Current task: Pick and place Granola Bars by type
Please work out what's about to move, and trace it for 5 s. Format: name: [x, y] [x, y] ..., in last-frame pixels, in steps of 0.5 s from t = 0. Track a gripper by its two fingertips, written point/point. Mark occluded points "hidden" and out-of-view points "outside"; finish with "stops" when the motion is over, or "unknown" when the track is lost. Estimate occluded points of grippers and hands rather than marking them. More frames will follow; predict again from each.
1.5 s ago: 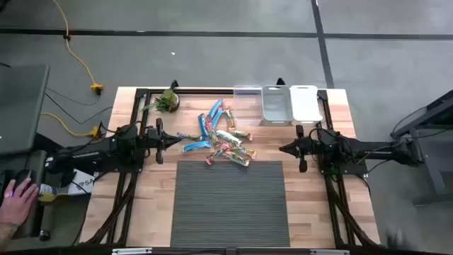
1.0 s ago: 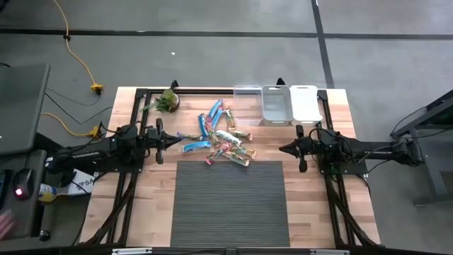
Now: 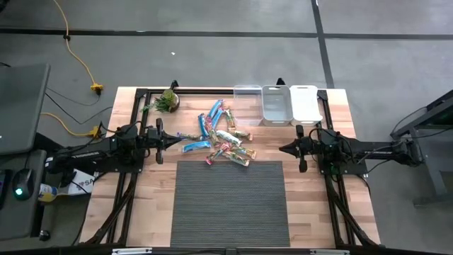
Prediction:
robot's right gripper: [279, 150]/[279, 150] [279, 150]/[279, 150] [279, 150]/[279, 150] [279, 150]/[279, 150] [279, 146]/[279, 146] [283, 136]/[283, 136] [271, 117]/[271, 117] [250, 113]/[250, 113] [247, 125]/[247, 125] [245, 136]/[245, 136] [247, 156]/[247, 156]

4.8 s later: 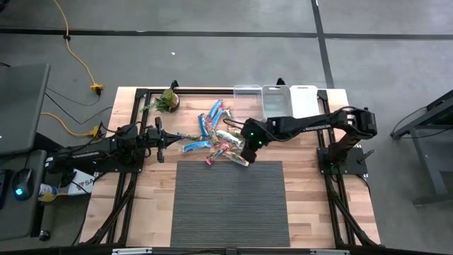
green and gold granola bar: [243, 152] [243, 152] [243, 152] [243, 152] [243, 152] [243, 152] [243, 152] [243, 152] [240, 146] [225, 134] [224, 104]
robot's right gripper: [244, 148]/[244, 148] [249, 152]/[249, 152] [247, 152]/[248, 143] [243, 157]/[245, 148] [243, 156]/[246, 147] [245, 154]/[247, 147] [246, 155]/[247, 150] [246, 155]/[246, 152] [242, 150]/[243, 147] [222, 142]/[224, 139] [221, 112]/[222, 110]

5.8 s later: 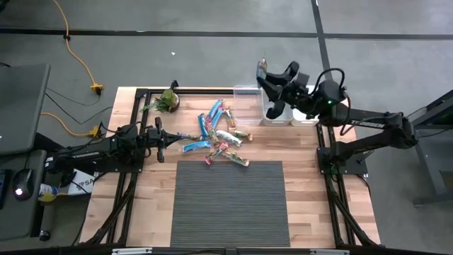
green and gold granola bar: [262, 70] [282, 31] [319, 22] [324, 29] [318, 41] hidden hidden hidden hidden hidden [299, 110]
robot's right gripper: [256, 77]/[258, 73] [277, 43]/[281, 40] [322, 35]/[328, 35] [318, 45]/[323, 45] [315, 50]/[319, 51] [297, 76]/[301, 76] [302, 101]/[306, 102] [299, 109]/[302, 110] [298, 109]/[304, 110] [288, 86]/[296, 84] [256, 88]/[258, 84]

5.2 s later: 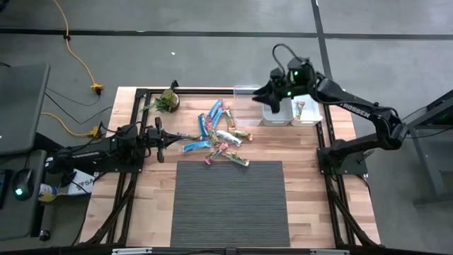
robot's right gripper: [250, 99]/[252, 94] [242, 120]/[243, 113] [236, 145]/[238, 138] [237, 154]/[240, 148] [236, 156]/[239, 147] [226, 157]/[230, 147] [227, 160]/[231, 150] [229, 159]/[231, 152] [230, 159]/[232, 155] [230, 158]/[231, 155] [224, 158]/[226, 155]

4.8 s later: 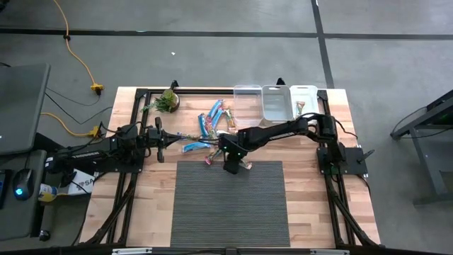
green granola bar with silver back: [239, 161] [222, 156] [207, 142] [210, 128] [220, 103] [255, 63] [287, 52] hidden [304, 106] [305, 109] [309, 109]
robot's right gripper: [229, 160]/[231, 157] [213, 154]/[213, 151] [201, 143]/[201, 140] [202, 138]/[201, 134] [215, 100]/[217, 95] [252, 60]/[255, 57] [284, 49]/[288, 47] [298, 68]/[302, 67] [301, 99]/[305, 98] [300, 102]/[304, 101] [294, 99]/[300, 98]

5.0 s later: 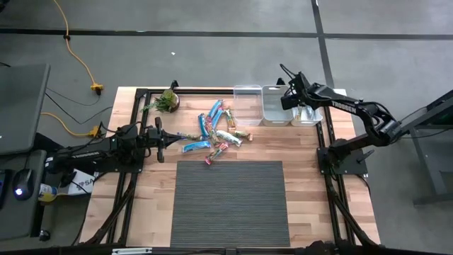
robot's right gripper: [294, 99]/[300, 98] [266, 72]/[272, 69] [243, 94]/[245, 88] [240, 115]/[242, 109] [242, 125]/[243, 119] [242, 141]/[241, 135] [242, 141]/[243, 131] [245, 141]/[246, 131] [244, 141]/[245, 131] [243, 140]/[244, 134] [243, 143]/[243, 137]

